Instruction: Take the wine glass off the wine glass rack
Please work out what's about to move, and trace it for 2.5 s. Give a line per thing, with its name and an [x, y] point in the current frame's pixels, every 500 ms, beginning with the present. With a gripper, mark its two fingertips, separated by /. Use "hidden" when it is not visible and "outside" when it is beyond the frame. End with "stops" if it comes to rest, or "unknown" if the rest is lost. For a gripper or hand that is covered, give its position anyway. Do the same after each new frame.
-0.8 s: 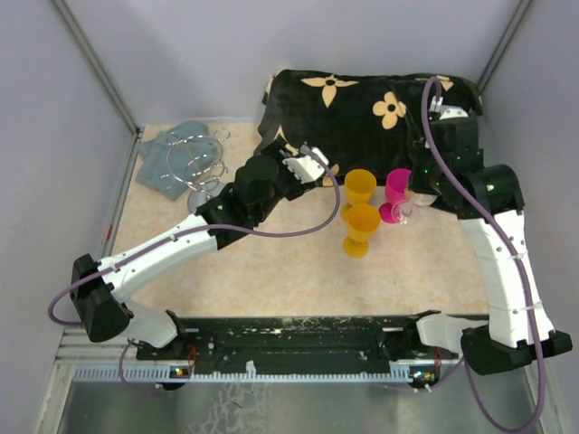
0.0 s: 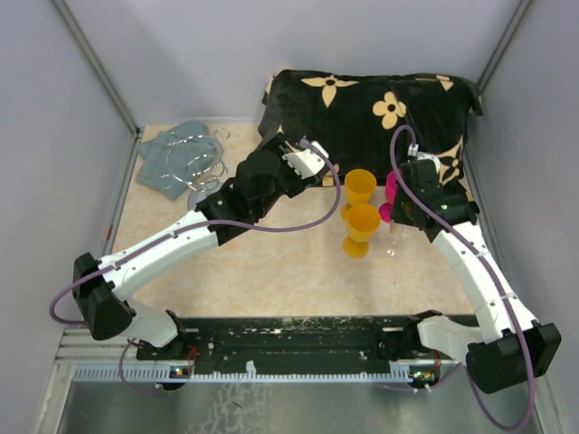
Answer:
robot's right gripper: [398, 212]/[399, 213] [395, 216]/[396, 216] [389, 214]/[396, 216] [377, 204]/[406, 208] [375, 193]/[407, 200] [374, 192]/[406, 199]

